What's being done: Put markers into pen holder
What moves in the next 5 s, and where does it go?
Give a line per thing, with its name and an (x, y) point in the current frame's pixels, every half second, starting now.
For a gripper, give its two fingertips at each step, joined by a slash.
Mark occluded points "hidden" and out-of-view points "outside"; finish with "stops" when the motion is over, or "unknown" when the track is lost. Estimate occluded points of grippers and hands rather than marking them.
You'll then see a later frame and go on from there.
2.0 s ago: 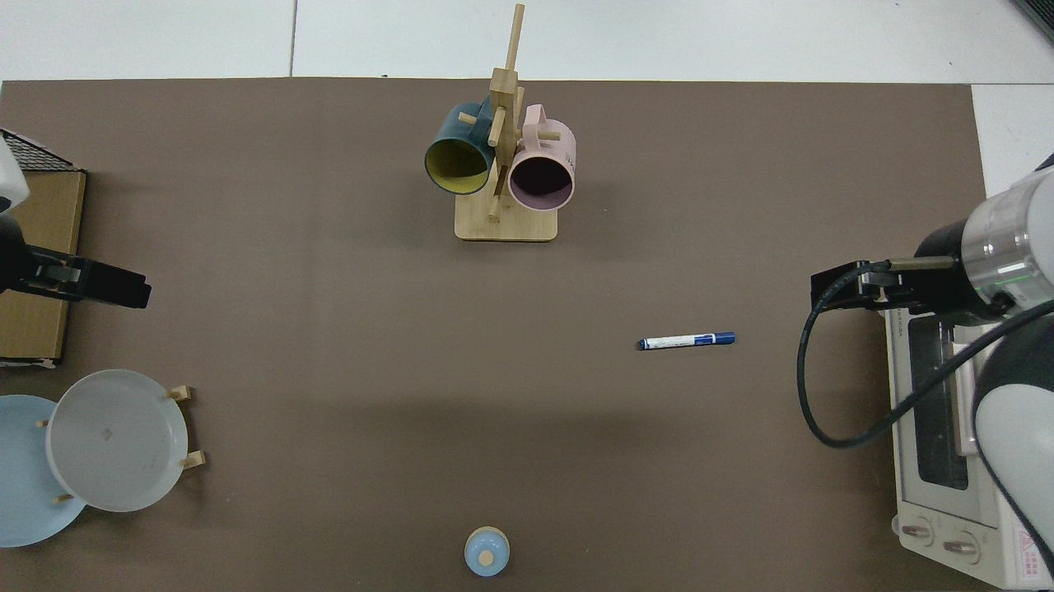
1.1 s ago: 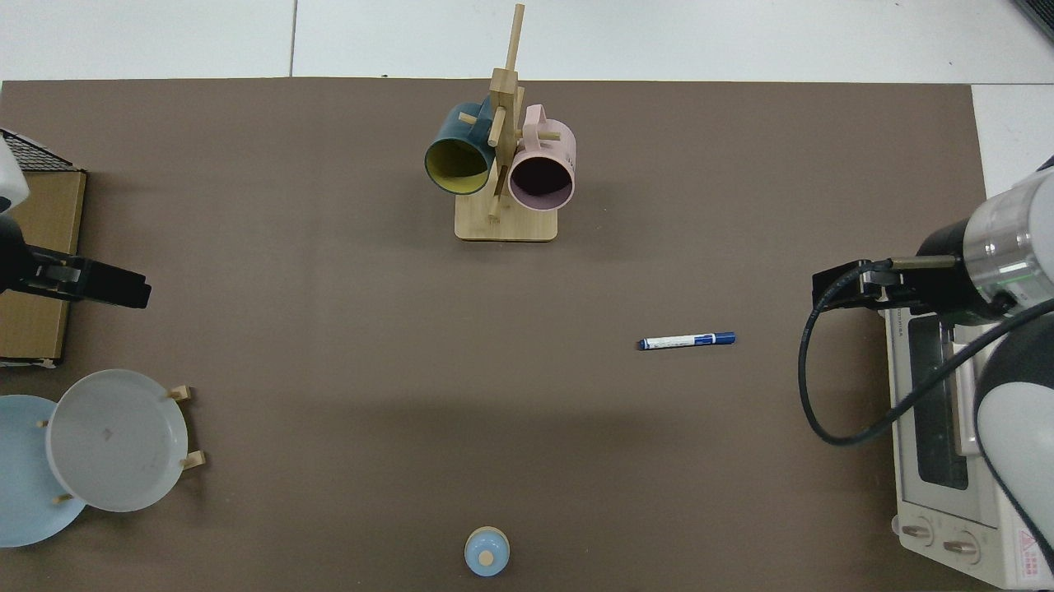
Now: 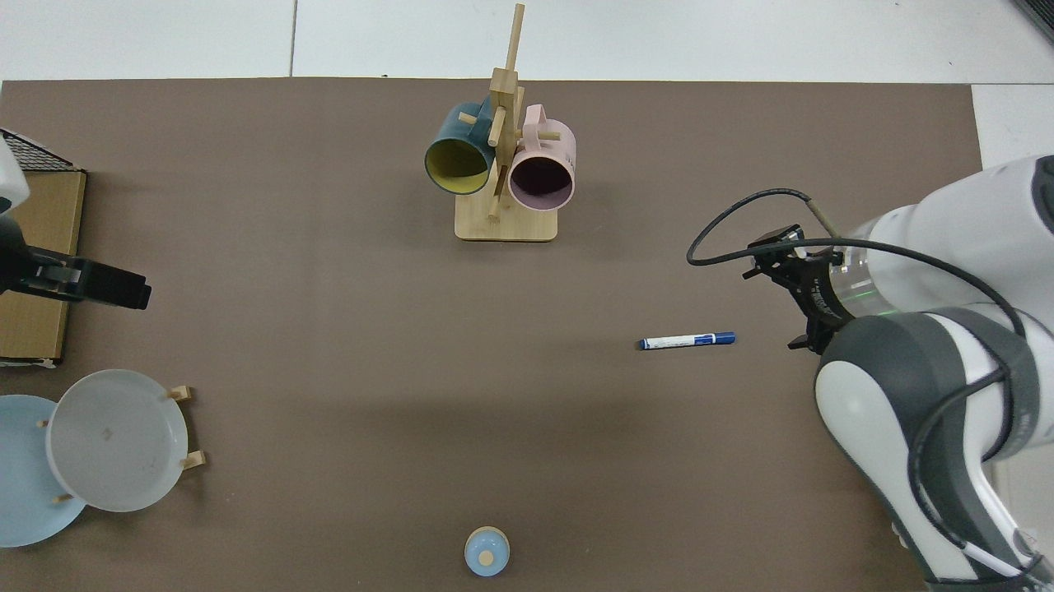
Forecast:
blue and white marker: (687, 340) (687, 340) (687, 340) (687, 340) (687, 340) (687, 340) (687, 340) (687, 337) (692, 328) (699, 319) (700, 318)
robot's right gripper: (791, 341)/(749, 277) (752, 345)/(731, 280) (739, 346)/(722, 285) (723, 350)/(707, 292) (711, 354)/(698, 298) (699, 362)/(686, 308) (697, 360)/(686, 313) (691, 338)/(689, 327) (691, 332)/(690, 322) (703, 321)/(702, 309) (715, 322)/(712, 309)

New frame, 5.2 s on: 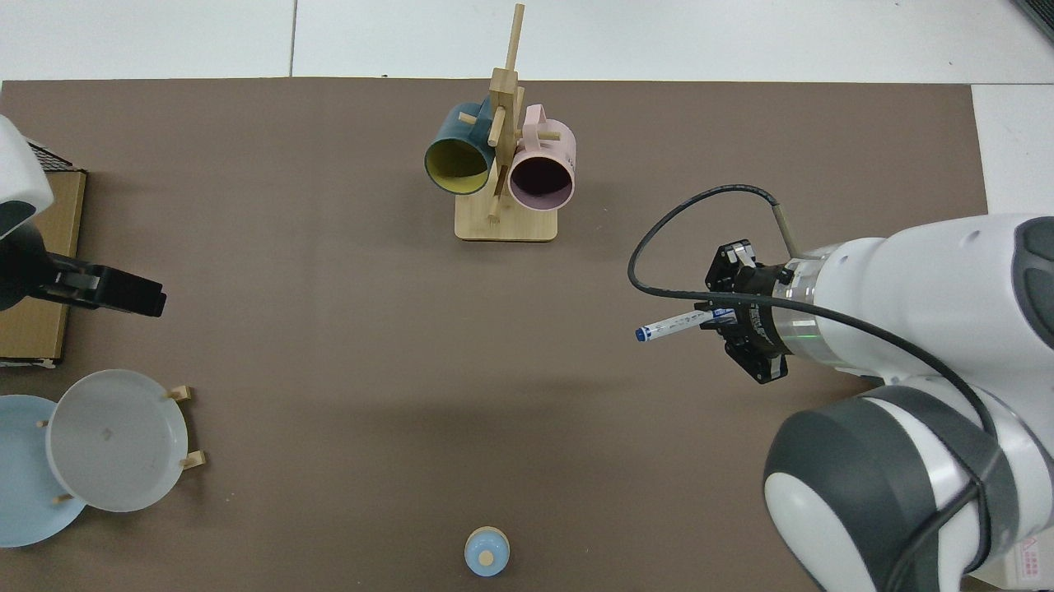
blue and white marker: (700, 317) (632, 342) (575, 352) (542, 351) (542, 349) hidden hidden hidden (542, 347) stops
robot's left gripper: (154, 305)/(61, 289) (199, 311)/(107, 287) (325, 338)/(261, 277) (438, 351)/(401, 267) (524, 400)/(495, 316) (529, 400)/(502, 320) (540, 389)/(511, 324) (538, 378)/(517, 333) (528, 357)/(521, 342) stops
robot's right gripper: (709, 321)/(705, 307) (640, 345)/(634, 331) (585, 354)/(580, 339) (553, 352)/(548, 338) (553, 351)/(548, 337) (551, 345)/(546, 330) (539, 349)/(534, 335) (540, 347)/(535, 333) (541, 348)/(536, 333) (541, 347)/(536, 332) (550, 364)/(533, 312)

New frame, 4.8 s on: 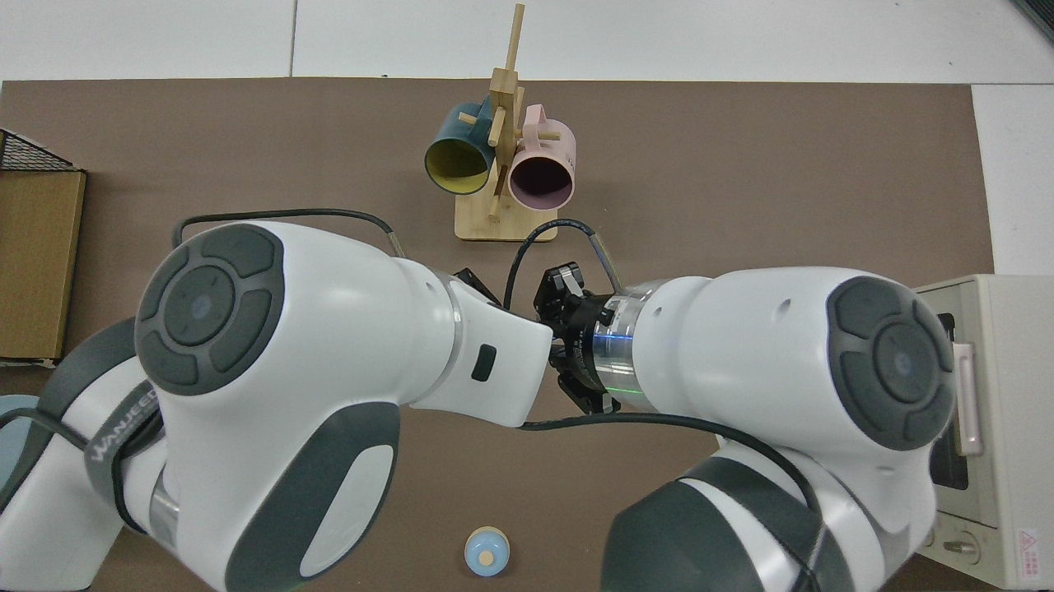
blue and white marker: (542, 347) (530, 337) (515, 324) (473, 290) (412, 280) (350, 286) (325, 286) (321, 286) (320, 286) stops
robot's left gripper: (527, 355)/(521, 340) (522, 351)/(515, 336) (508, 339)/(501, 324) (467, 309)/(459, 295) (404, 299)/(395, 285) (342, 305)/(332, 291) (317, 308)/(307, 294) stops
robot's right gripper: (542, 348)/(536, 330) (559, 380)/(531, 296) (619, 361)/(567, 295) (729, 336)/(658, 295) (845, 303)/(762, 288) (896, 308)/(809, 313) (946, 311)/(856, 316) (967, 290)/(872, 291) (963, 281)/(868, 280) stops

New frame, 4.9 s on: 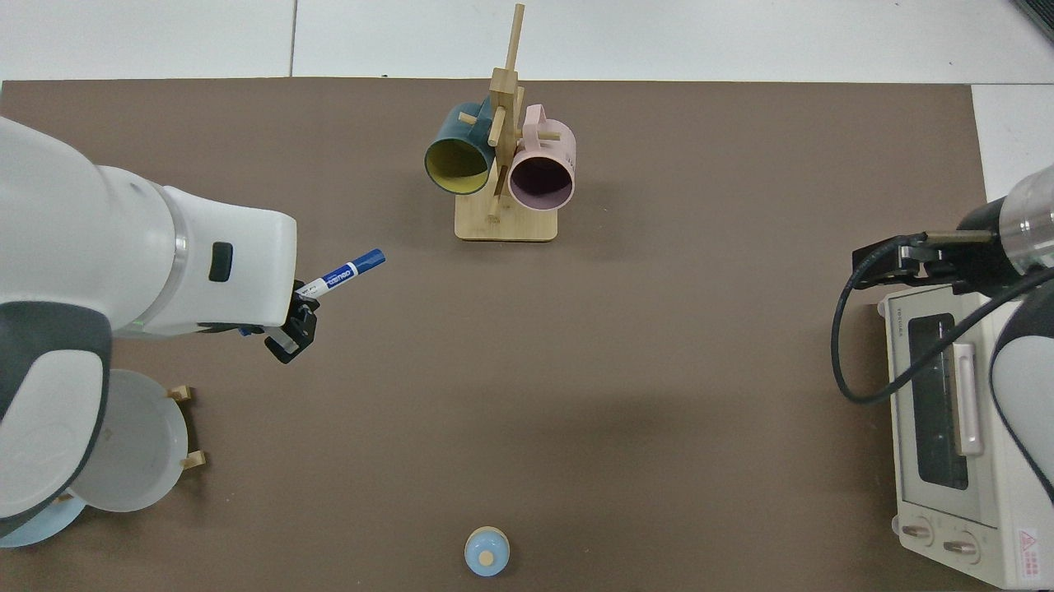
blue and white marker: (318, 288) (289, 286) (217, 279) (97, 269) hidden hidden hidden hidden hidden hidden hidden
robot's left gripper: (311, 308)/(300, 294) (287, 304)/(275, 291) (251, 300)/(239, 288) (91, 285)/(79, 272) outside outside outside outside outside outside outside

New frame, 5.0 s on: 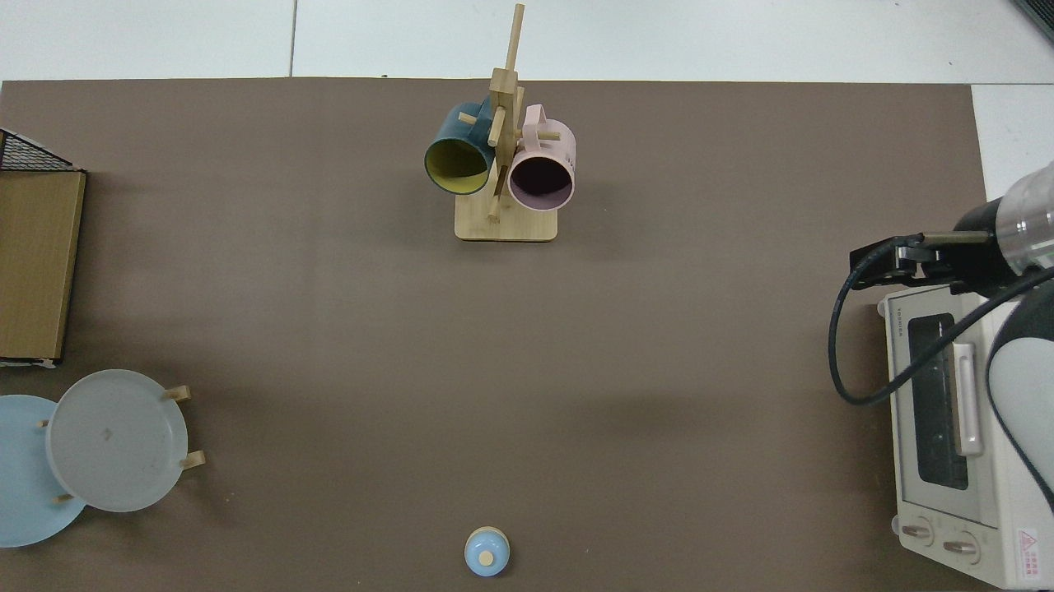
robot's left gripper: outside outside outside outside outside outside outside outside (74, 311)/outside (154, 311)/(67, 283) (147, 305)/(54, 281)

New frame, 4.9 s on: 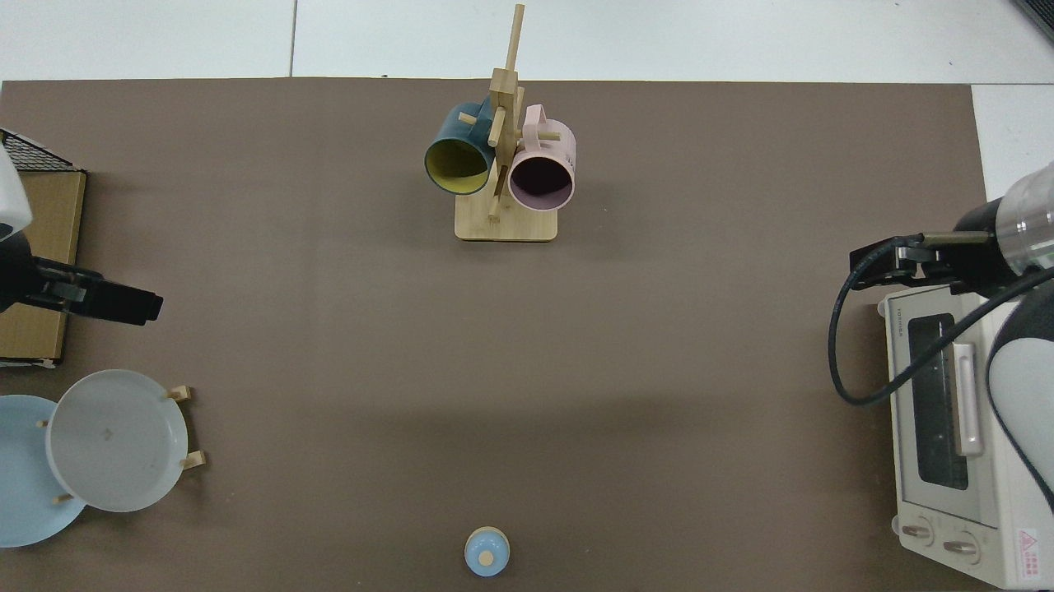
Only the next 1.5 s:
robot's left gripper: (152, 309)/(61, 284) (139, 298)/(44, 278) (143, 263)/(50, 246) (140, 259)/(44, 249)

